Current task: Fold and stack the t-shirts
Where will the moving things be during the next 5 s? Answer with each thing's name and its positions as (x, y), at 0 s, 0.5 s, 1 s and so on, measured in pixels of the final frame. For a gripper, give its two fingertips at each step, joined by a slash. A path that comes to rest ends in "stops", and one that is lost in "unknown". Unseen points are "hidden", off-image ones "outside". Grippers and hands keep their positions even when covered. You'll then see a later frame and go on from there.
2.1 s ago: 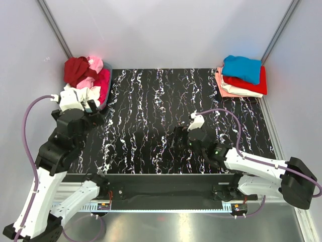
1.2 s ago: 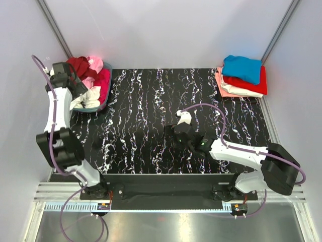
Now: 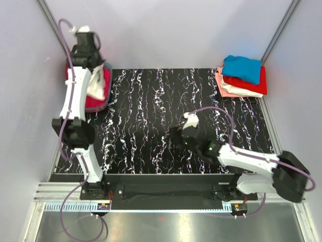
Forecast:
white t-shirt: (89, 82) (188, 63) (181, 178) (181, 182) (181, 182) (181, 182) (181, 183) (182, 182) (178, 171) (155, 122) (200, 128)
dark red t-shirt: (80, 69) (83, 75) stops
robot's left gripper: (98, 61)/(98, 61) (86, 57)/(107, 54) (117, 132)/(133, 128) (142, 158)/(159, 160) (130, 170)/(147, 167) (124, 174)/(140, 170) (127, 175)/(142, 172) (138, 175)/(138, 175) (136, 151)/(136, 151) (94, 107)/(94, 107) (74, 95)/(74, 95)
robot's right gripper: (166, 139)/(182, 137) (185, 133)/(200, 135) (197, 137)/(212, 141) (191, 140)/(210, 143) (157, 138)/(172, 136) (157, 141)/(166, 139) (162, 140)/(162, 140) (162, 140)/(162, 140) (171, 127)/(171, 127) (238, 78)/(238, 78) (305, 96)/(305, 96)

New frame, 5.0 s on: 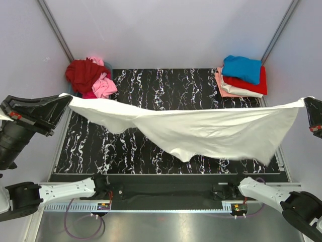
white t-shirt: (204, 129) (174, 133) (174, 131) (175, 135) (175, 134) (174, 131) (170, 124) stops
robot's left gripper: (73, 95)/(73, 95) (106, 65)/(106, 65) (125, 63)/(141, 64) (122, 85)/(139, 85) (127, 113)/(143, 112) (129, 108)/(142, 106) (124, 99)/(137, 97) (113, 99)/(130, 96) (137, 158)/(148, 161) (147, 161)/(157, 165) (154, 162)/(154, 162)
robot's right gripper: (305, 96)/(305, 96) (261, 72)/(261, 72) (217, 85)/(232, 89) (213, 80)/(230, 86) (192, 102)/(207, 106) (185, 96)/(197, 100) (181, 91)/(194, 96) (186, 88)/(200, 92) (188, 127)/(204, 130) (189, 129)/(205, 132) (189, 132)/(205, 136)

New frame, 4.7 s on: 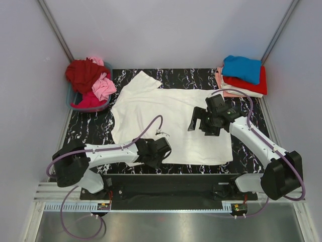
robot's left gripper: (149, 160)/(157, 164) (154, 158)/(154, 158) (148, 155)/(148, 155) (151, 142)/(151, 142) (151, 149)/(157, 162) (136, 147)/(153, 155) (150, 166)/(156, 169) (152, 168)/(159, 172) (149, 166)/(155, 170) (150, 166)/(153, 169) (150, 165)/(150, 165)
robot's right gripper: (189, 130)/(205, 134) (190, 132)/(205, 136) (190, 134)/(205, 137) (189, 135)/(205, 138) (189, 137)/(205, 140) (189, 137)/(204, 140) (178, 148)/(194, 148) (180, 151)/(195, 151) (179, 151)/(195, 151) stops

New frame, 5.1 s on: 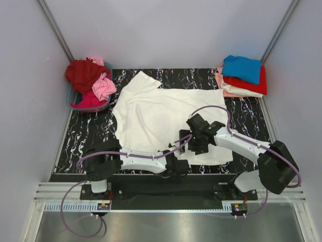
white t-shirt: (170, 124) (168, 125) (168, 125) (168, 125) (168, 125) (168, 125) (167, 123) (168, 118) (167, 114) (167, 112) (168, 110)
robot's left gripper: (149, 166)/(149, 166) (140, 181)/(140, 181) (126, 182)/(126, 182) (128, 182)/(129, 182) (129, 182)/(129, 182) (130, 181)/(130, 181) (132, 172)/(132, 172) (133, 145)/(133, 145) (128, 119)/(128, 119) (128, 110)/(128, 110) (125, 103)/(126, 103)
robot's right gripper: (180, 153)/(195, 153) (196, 141)/(214, 146) (216, 150)/(229, 163) (219, 154)/(227, 166) (222, 158)/(225, 162) (222, 156)/(222, 156) (226, 146)/(226, 146) (227, 136)/(227, 136) (224, 123)/(224, 123) (223, 122)/(223, 122) (221, 116)/(225, 119)

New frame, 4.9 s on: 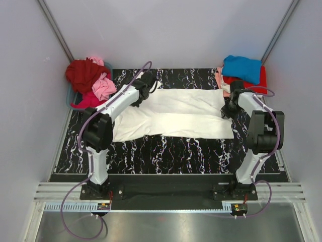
white t-shirt: (168, 110) (168, 110) (168, 110) (168, 110) (168, 110) (170, 114) (170, 121) (170, 123) stops
robot's left gripper: (126, 103)/(126, 103) (111, 102)/(125, 108) (106, 143)/(122, 140) (108, 142)/(122, 134) (118, 139)/(118, 138) (112, 136)/(112, 136) (108, 141)/(111, 139) (96, 125)/(111, 116) (126, 79)/(139, 76) (136, 82)/(147, 78) (141, 85)/(149, 82)
robot's right gripper: (223, 118)/(224, 118) (227, 109)/(239, 120) (221, 134)/(231, 145) (225, 133)/(231, 141) (229, 135)/(229, 135) (236, 136)/(236, 136) (236, 143)/(238, 146) (239, 131)/(246, 147) (213, 120)/(222, 131) (203, 123)/(211, 131) (202, 123)/(210, 131)

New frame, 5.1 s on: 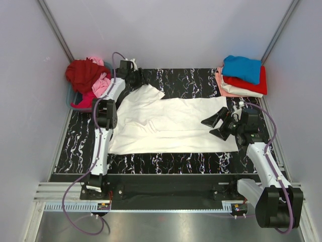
white t-shirt: (170, 124) (171, 124) (171, 124) (172, 126) (172, 127) (172, 127) (173, 129) (173, 133) stops
robot's left gripper: (143, 86)/(148, 84) (146, 89)/(146, 89) (141, 91)/(141, 91) (141, 104)/(141, 104) (140, 99)/(140, 99) (138, 99)/(138, 99) (132, 104)/(132, 104) (126, 118)/(126, 118) (117, 134)/(128, 131) (117, 142)/(130, 138) (122, 138)/(134, 134)
robot's right gripper: (202, 123)/(210, 131) (204, 122)/(213, 131) (217, 98)/(228, 107) (221, 97)/(230, 101) (221, 98)/(226, 101) (224, 101)/(224, 101) (228, 99)/(228, 99) (230, 112)/(230, 112) (228, 122)/(242, 130) (219, 116)/(232, 124) (200, 129)/(208, 134)

